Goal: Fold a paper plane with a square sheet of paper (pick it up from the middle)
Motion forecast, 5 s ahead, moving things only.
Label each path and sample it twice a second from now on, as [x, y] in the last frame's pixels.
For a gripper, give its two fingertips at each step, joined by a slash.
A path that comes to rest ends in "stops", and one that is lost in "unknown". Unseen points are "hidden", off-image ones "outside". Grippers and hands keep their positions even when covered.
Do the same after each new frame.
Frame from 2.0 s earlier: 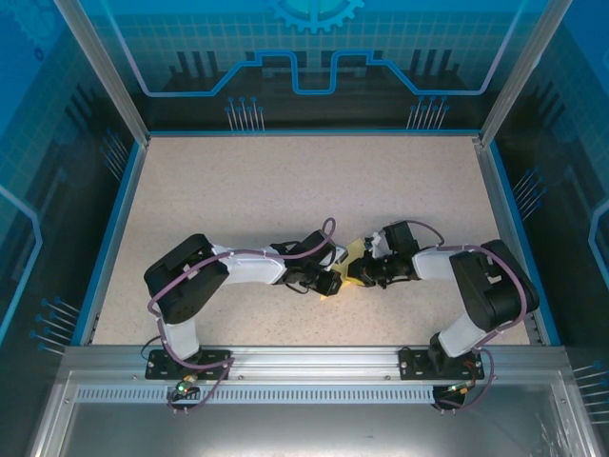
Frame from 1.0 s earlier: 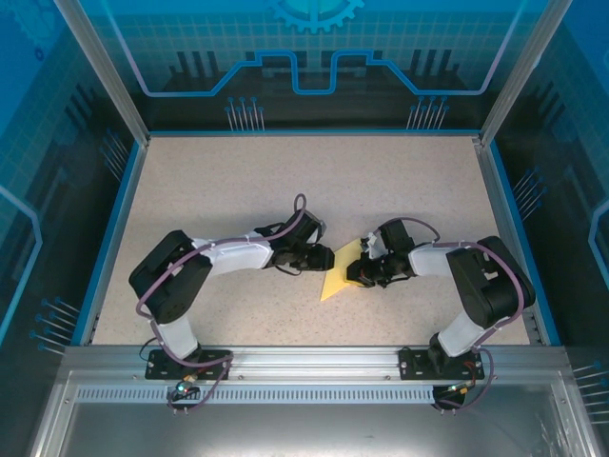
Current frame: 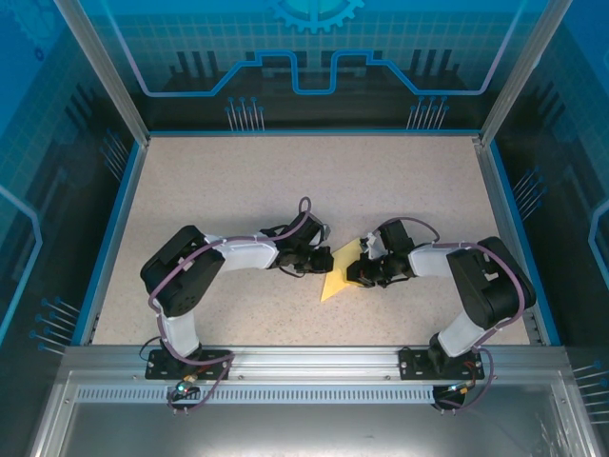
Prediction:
robot's left gripper: [329, 268]/[330, 268] [331, 268]/[333, 268] [331, 273]/[336, 274] [329, 279]/[331, 279] [329, 278]/[331, 279] [327, 277]/[329, 278] [328, 279]/[330, 280] [333, 281]/[335, 283] stops

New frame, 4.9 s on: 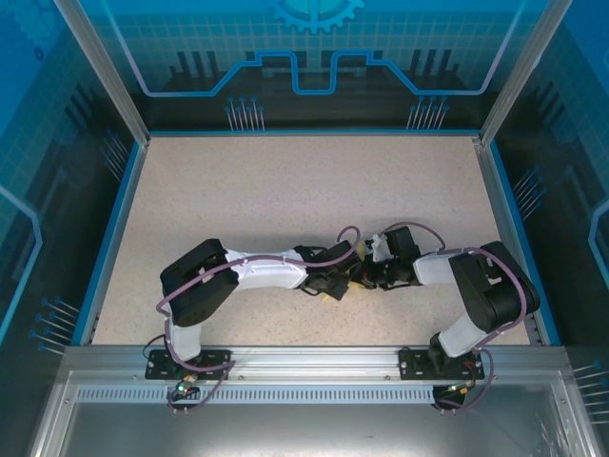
robot's right gripper: [347, 279]/[347, 279] [349, 279]/[350, 280] [356, 271]/[359, 274] [354, 267]/[360, 272] [355, 264]/[360, 270] [354, 264]/[358, 270] [356, 271]/[358, 273] [359, 274]/[359, 274] stops

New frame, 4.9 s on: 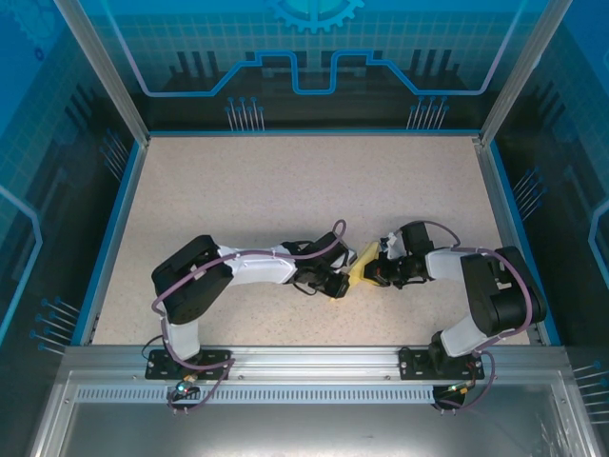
robot's right gripper: [362, 277]/[362, 277] [362, 277]/[362, 277] [362, 276]/[365, 278] [368, 256]/[372, 258] [356, 269]/[356, 269] [357, 269]/[357, 269] [356, 267]/[356, 268] [365, 260]/[365, 260] [375, 249]/[375, 249] [383, 238]/[383, 238] [358, 269]/[359, 269]

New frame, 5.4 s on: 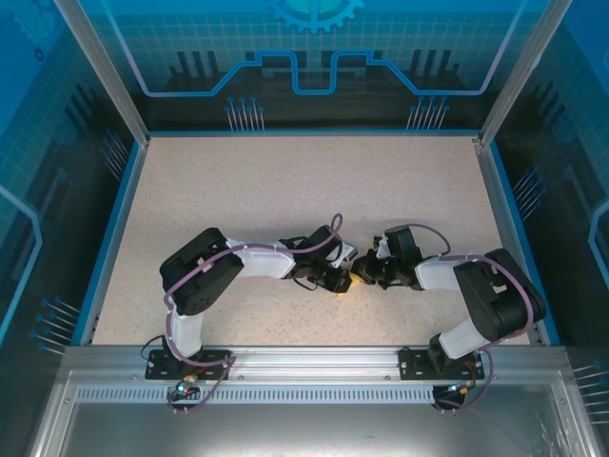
yellow folded paper: [365, 263] [364, 263] [364, 261] [363, 259] [361, 257] [359, 258] [359, 258] [358, 260] [356, 260] [353, 259] [351, 259]
robot's left gripper: [346, 288]/[347, 288] [347, 286]/[348, 287] [347, 285]/[348, 285] [346, 284]/[347, 284] [341, 283]/[342, 283] [338, 287]/[339, 288] [338, 287]/[339, 288] [338, 287]/[339, 288] [337, 290]/[338, 290] [331, 297]/[331, 297] [320, 307]/[320, 307]
robot's right gripper: [350, 271]/[350, 271] [351, 267]/[351, 267] [358, 255]/[359, 256] [368, 239]/[368, 239] [364, 232]/[365, 233] [368, 226]/[368, 227] [368, 221]/[369, 222] [354, 265]/[355, 266] stops

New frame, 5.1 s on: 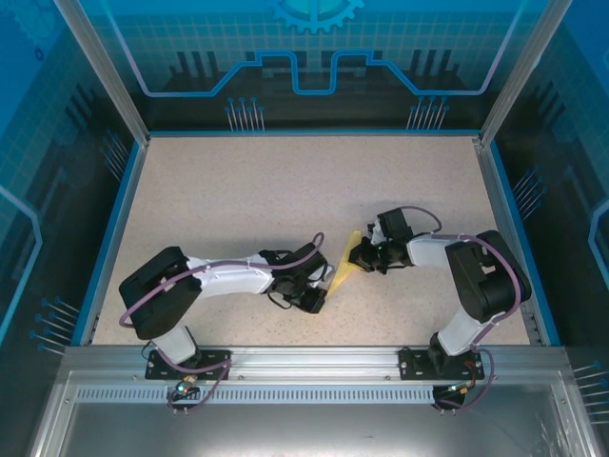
yellow folded paper: [350, 259] [352, 258] [354, 257] [356, 258] [356, 258] [357, 259] [357, 258] [352, 250] [354, 243] [355, 237] [355, 238]
robot's left gripper: [318, 307]/[318, 307] [333, 284]/[333, 284] [333, 287]/[333, 287] [330, 279]/[337, 282] [339, 267]/[349, 272] [338, 269]/[348, 276] [340, 269]/[340, 269] [336, 258]/[336, 258] [340, 251]/[340, 251] stops
robot's right gripper: [350, 262]/[351, 263] [350, 262]/[351, 263] [353, 261]/[358, 264] [367, 257]/[375, 263] [370, 264]/[379, 270] [378, 263]/[387, 270] [377, 265]/[386, 272] [367, 258]/[374, 266] [355, 251]/[363, 261] [355, 247]/[362, 260] [354, 253]/[362, 266]

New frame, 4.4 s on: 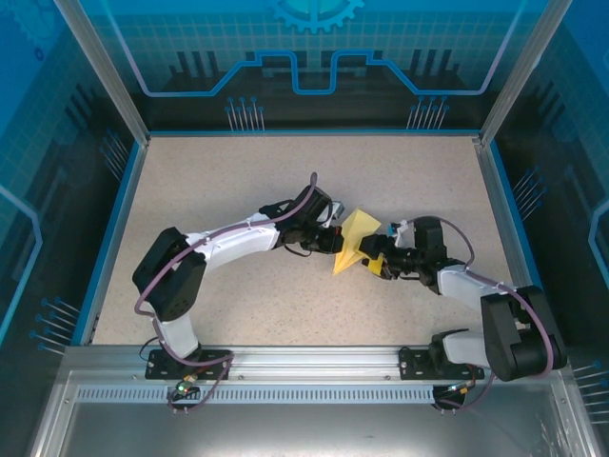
yellow folded paper: [355, 237] [355, 238] [356, 238] [356, 239] [356, 238] [356, 238] [358, 238] [359, 238] [363, 240] [356, 251] [349, 258]
robot's left gripper: [340, 247]/[340, 247] [340, 249]/[340, 249] [341, 249]/[341, 249] [342, 248]/[342, 248] [343, 247]/[343, 247] [343, 248]/[343, 248] [343, 248]/[343, 248] [344, 249]/[344, 249] [339, 249]/[346, 249] [320, 250]/[329, 251] [311, 257]/[321, 257]
robot's right gripper: [355, 248]/[363, 262] [353, 251]/[361, 264] [353, 250]/[361, 264] [349, 248]/[357, 261] [347, 244]/[354, 256] [348, 249]/[353, 258] [350, 252]/[354, 257] [351, 252]/[353, 254] [359, 253]/[359, 254] [360, 267]/[361, 267] [352, 271]/[355, 271]

